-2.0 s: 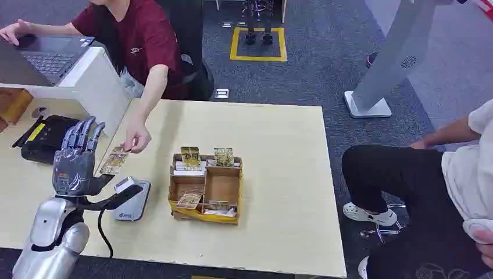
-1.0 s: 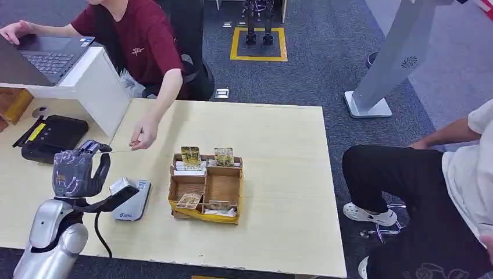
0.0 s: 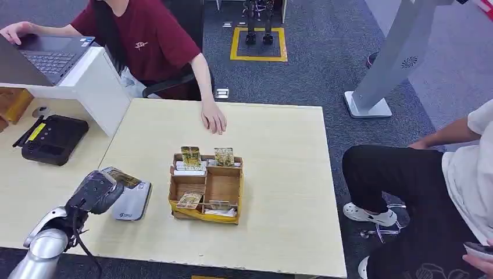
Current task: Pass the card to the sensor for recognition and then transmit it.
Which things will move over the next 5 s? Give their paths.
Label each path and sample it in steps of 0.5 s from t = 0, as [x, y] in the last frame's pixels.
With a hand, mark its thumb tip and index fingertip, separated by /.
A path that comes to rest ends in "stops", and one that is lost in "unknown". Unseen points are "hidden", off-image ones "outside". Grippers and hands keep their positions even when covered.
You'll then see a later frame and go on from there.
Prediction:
gold printed card: [121, 177] [113, 181] [114, 187] [116, 193] [118, 197] [124, 197] [129, 197] [131, 195] [130, 192] [130, 190] [135, 190]
robot hand: [119, 183]/[112, 174] [113, 186]/[111, 176] [114, 191]/[111, 181] [114, 196]/[111, 185] [116, 200]/[113, 187] [121, 200]/[118, 187] [127, 200]/[123, 187] [130, 198]/[127, 186] [130, 195]/[128, 184] [130, 192]/[129, 183] [137, 192]/[138, 183]
right hand of person in white: [488, 241]/[464, 257] [483, 240]/[458, 254] [485, 231]/[460, 245] [487, 223]/[461, 236] [484, 215]/[458, 226] [475, 206]/[448, 216] [465, 198]/[439, 206] [451, 201]/[428, 212] [436, 210]/[418, 223] [427, 214]/[411, 228] [421, 215]/[407, 229]

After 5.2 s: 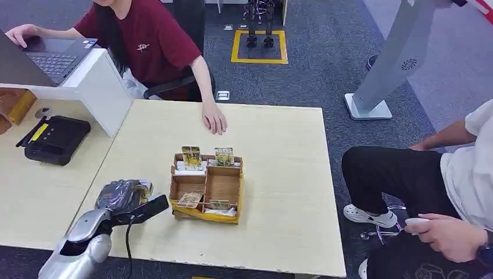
gold printed card: [136, 190] [137, 190] [146, 156] [123, 137] [124, 132] [125, 127] [129, 122] [156, 123] [190, 128] [157, 117] [132, 112]
gold printed card: [219, 206] [219, 206] [232, 203] stops
robot hand: [140, 193]/[141, 183] [141, 193]/[142, 183] [146, 161]/[139, 153] [126, 142]/[116, 137] [125, 137]/[117, 131] [124, 132]/[119, 125] [124, 129]/[119, 115] [129, 136]/[110, 107] [135, 144]/[101, 104] [159, 202]/[147, 158] [187, 232]/[184, 189]
left hand of person in red: [25, 38]/[25, 46] [25, 38]/[27, 47] [23, 36]/[23, 45] [23, 36]/[23, 45] [23, 36]/[22, 44] [22, 35]/[20, 43] [22, 34]/[19, 42] [22, 35]/[17, 41] stops
right hand of person in red: [208, 128]/[213, 133] [208, 128]/[214, 134] [208, 127]/[214, 133] [208, 126]/[213, 132] [184, 124]/[189, 129] [160, 123]/[164, 126] [144, 120]/[146, 123] [168, 120]/[170, 123] [195, 122]/[200, 126] [162, 113]/[166, 117] [139, 109]/[144, 114]
right hand of person in white: [419, 215]/[405, 229] [454, 184]/[423, 187] [459, 172]/[431, 180] [427, 168]/[407, 179] [414, 170]/[396, 181] [401, 171]/[385, 183] [394, 174]/[379, 187] outside outside outside outside

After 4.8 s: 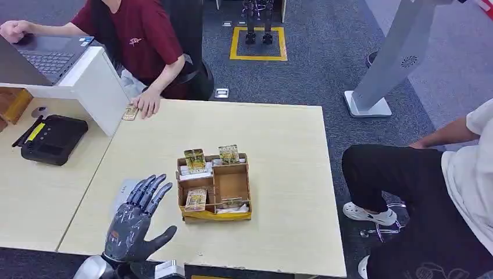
robot hand: [175, 228]/[170, 185] [206, 238]/[206, 194] [217, 234]/[217, 191] [227, 228]/[224, 187] [229, 223]/[227, 179] [230, 219]/[228, 175] [228, 215]/[225, 172] [228, 216]/[226, 173] [230, 214]/[226, 171] [234, 212]/[230, 169] [237, 211]/[233, 168]
right hand of person in red: [134, 105]/[139, 109] [146, 115]/[152, 122] [189, 124]/[202, 122] [208, 132]/[223, 130] [208, 131]/[222, 130] stops
right hand of person in white: outside [481, 160]/[482, 174] [459, 160]/[462, 174] [447, 159]/[449, 171] [431, 158]/[436, 171] [418, 160]/[423, 172] [415, 161]/[420, 174] [423, 159]/[428, 170] [421, 156]/[424, 168] [421, 149]/[424, 160] [416, 153]/[419, 165]

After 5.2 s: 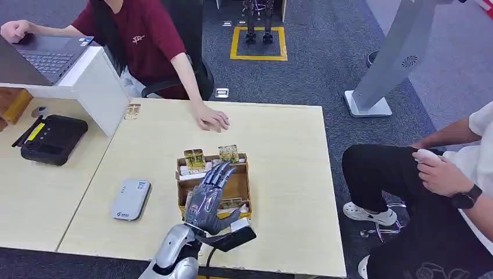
robot hand: [238, 211]/[234, 168] [236, 209]/[234, 178] [234, 206]/[234, 188] [232, 205]/[234, 194] [235, 208]/[235, 183] [238, 211]/[236, 172] [238, 212]/[236, 170] [235, 216]/[236, 173] [233, 213]/[234, 185] [230, 208]/[233, 200] [229, 208]/[233, 199]

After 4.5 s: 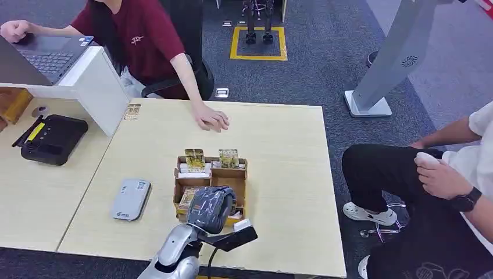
gold printed card: [228, 207] [227, 208] [226, 208] [220, 202] [189, 167] [159, 133] [135, 106] [123, 91] [127, 96] [140, 107] [130, 111]
robot hand: [230, 208]/[233, 200] [229, 208]/[233, 199] [229, 207]/[233, 197] [222, 200]/[226, 190] [190, 165]/[195, 155] [157, 129]/[163, 121] [132, 103]/[136, 95] [121, 89]/[122, 81] [124, 93]/[118, 78] [122, 105]/[86, 63] [92, 126]/[48, 86]
right hand of person in red: [209, 129]/[219, 130] [209, 129]/[219, 130] [209, 129]/[219, 130] [209, 129]/[219, 130] [208, 129]/[219, 130] [208, 129]/[219, 130] [168, 111]/[173, 114] [127, 93]/[128, 99] [132, 98]/[133, 104] [144, 104]/[142, 112] [134, 106]/[135, 115]
right hand of person in white: [415, 160]/[418, 170] [418, 159]/[421, 170] [421, 159]/[424, 169] [425, 158]/[427, 168] [433, 156]/[430, 165] [441, 154]/[434, 162] [417, 153]/[403, 163] [415, 152]/[392, 166] [422, 165]/[403, 180] [423, 194]/[414, 213] outside

